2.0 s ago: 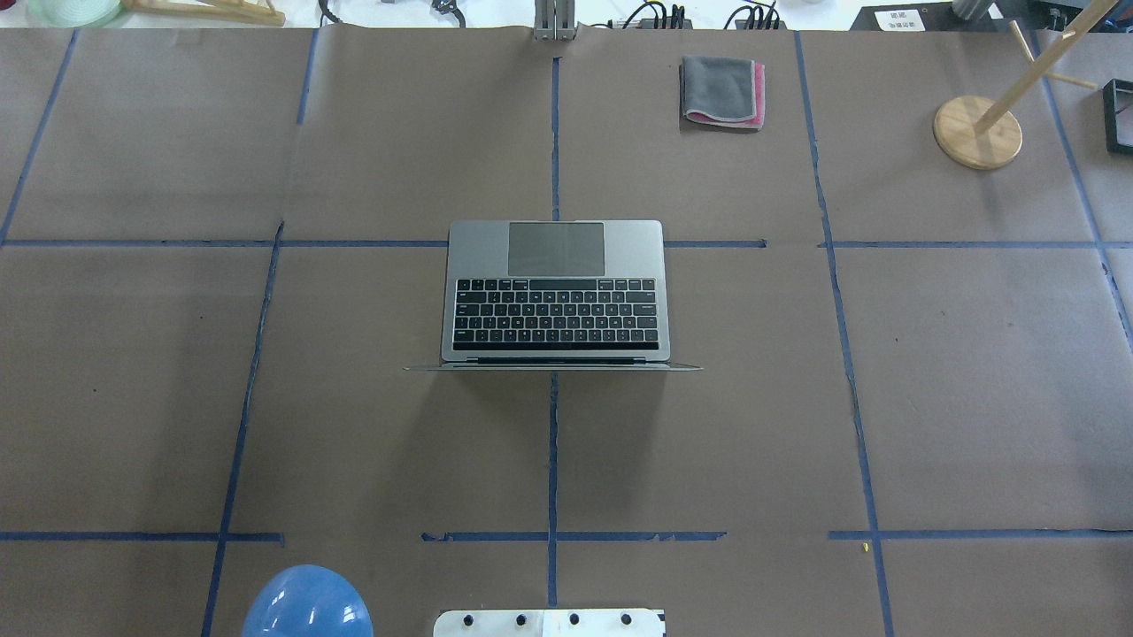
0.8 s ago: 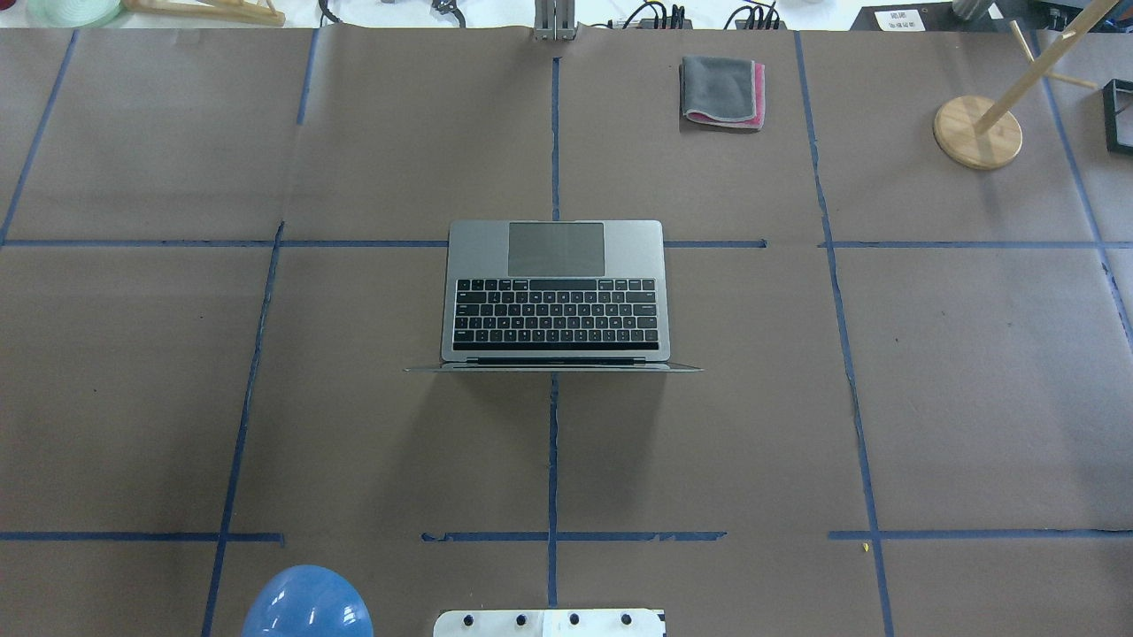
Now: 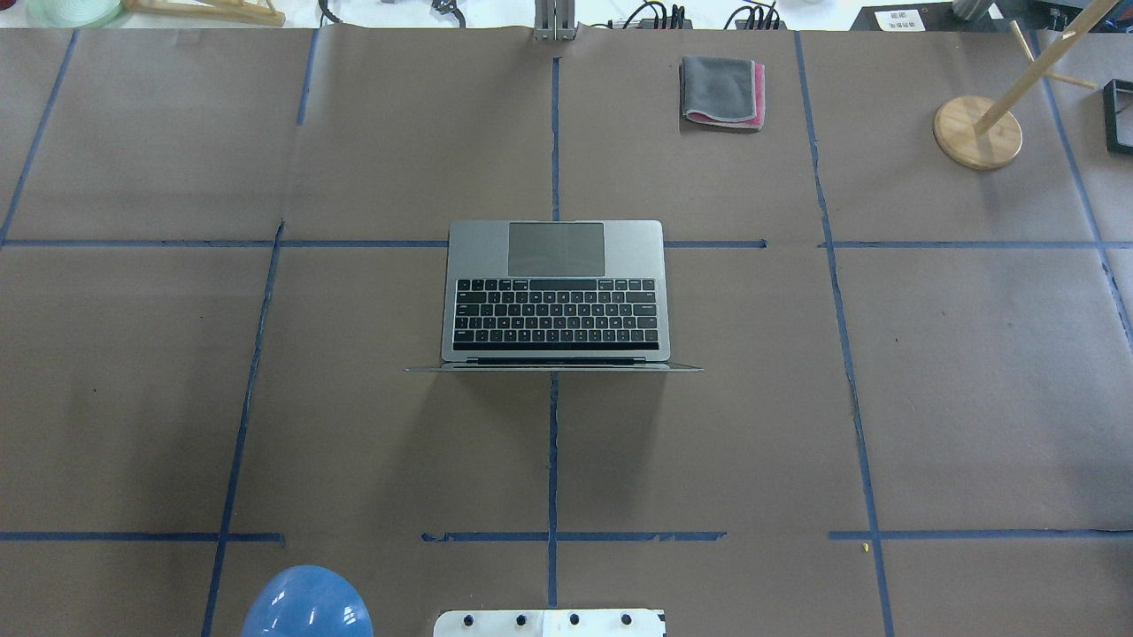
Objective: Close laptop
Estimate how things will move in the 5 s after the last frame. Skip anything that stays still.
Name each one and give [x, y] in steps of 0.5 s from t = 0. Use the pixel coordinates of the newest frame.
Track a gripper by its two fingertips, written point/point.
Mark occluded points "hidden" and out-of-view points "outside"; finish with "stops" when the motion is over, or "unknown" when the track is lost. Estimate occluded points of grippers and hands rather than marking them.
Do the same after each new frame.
robot's left gripper: outside outside/[39, 292] [92, 316]/[141, 318] [240, 353]/[283, 358] [346, 408]/[387, 413] [403, 424]/[421, 425] [441, 409]/[442, 409] [446, 399]/[446, 399] [447, 394]/[447, 394] [447, 391]/[447, 391] [442, 373]/[443, 373]
robot's right gripper: outside [1040, 325]/[1090, 327] [932, 363]/[975, 370] [850, 414]/[891, 417] [780, 452]/[816, 451] [710, 455]/[722, 456] [678, 448]/[678, 448] [679, 429]/[679, 429] [678, 403]/[678, 403] [681, 380]/[681, 380] [678, 368]/[678, 368]

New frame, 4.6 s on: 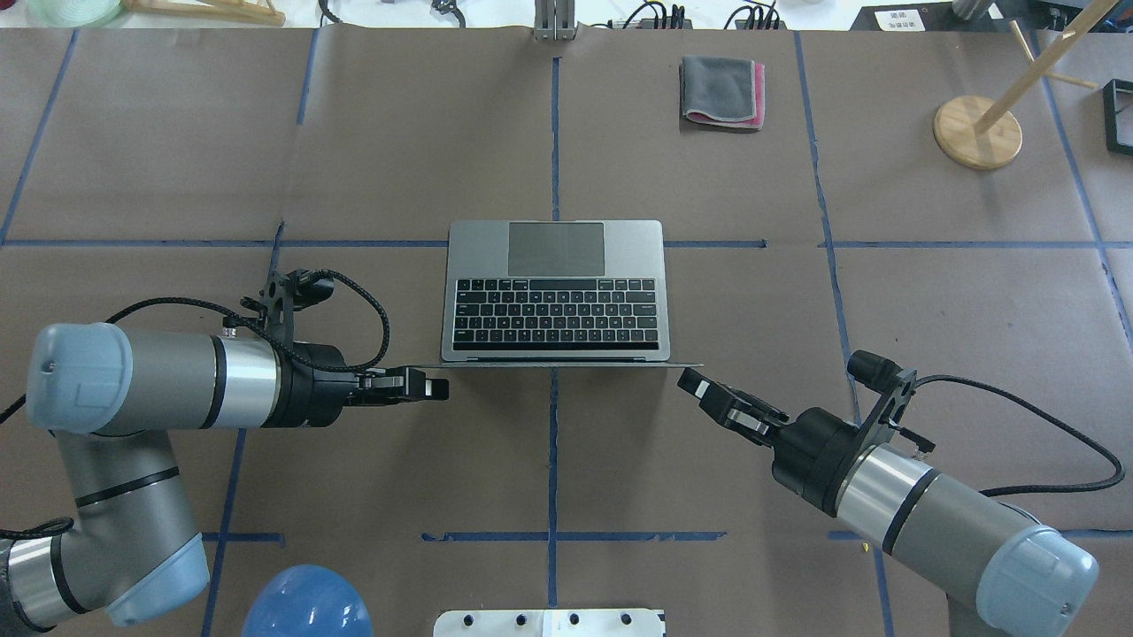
robot's left gripper: [446, 389]/[447, 388] [440, 364]/[441, 364] [437, 333]/[437, 333] [436, 311]/[437, 311] [441, 290]/[442, 290] [442, 278]/[443, 278] [447, 263]/[448, 262] [462, 252]/[462, 252] [450, 267]/[470, 260] [390, 278]/[446, 261] [271, 290]/[344, 290]
robot's right gripper: [682, 376]/[682, 376] [671, 360]/[671, 360] [668, 335]/[668, 335] [675, 313]/[675, 313] [643, 284]/[643, 284] [630, 254]/[630, 254] [629, 240]/[629, 240] [621, 241]/[621, 241] [618, 246]/[630, 250] [633, 252]/[692, 268] [726, 264]/[796, 266]

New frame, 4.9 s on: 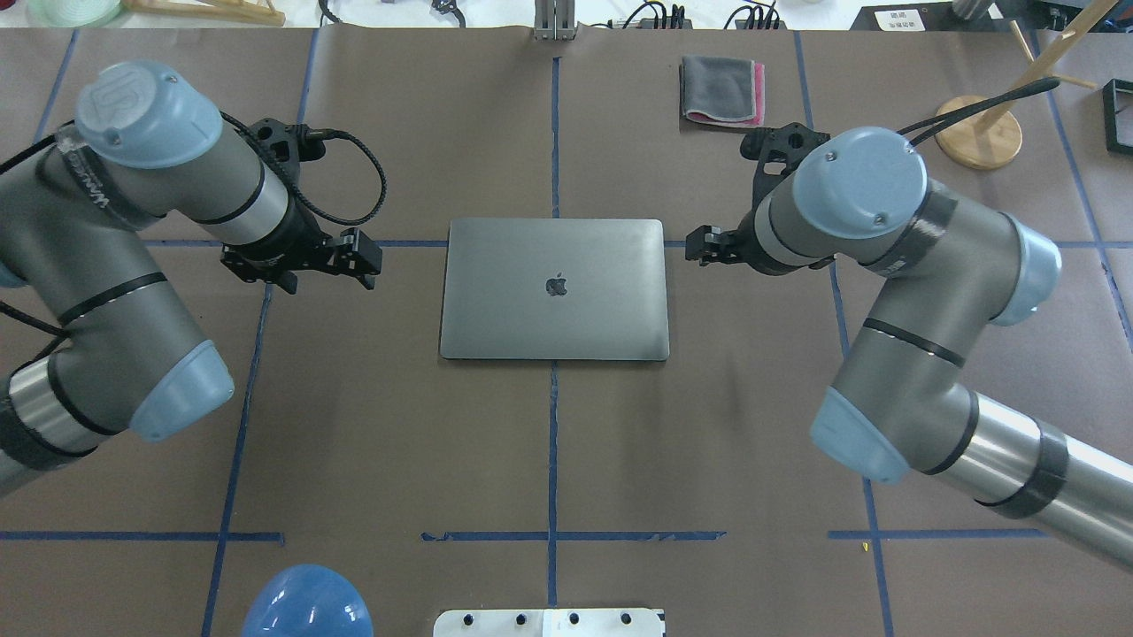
robot's left gripper: [299, 287]/[369, 283] [100, 294]/[178, 309] outside outside outside outside outside stops
robot's right gripper: [703, 260]/[773, 265] [865, 266]/[935, 257] [1085, 294]/outside outside outside stops

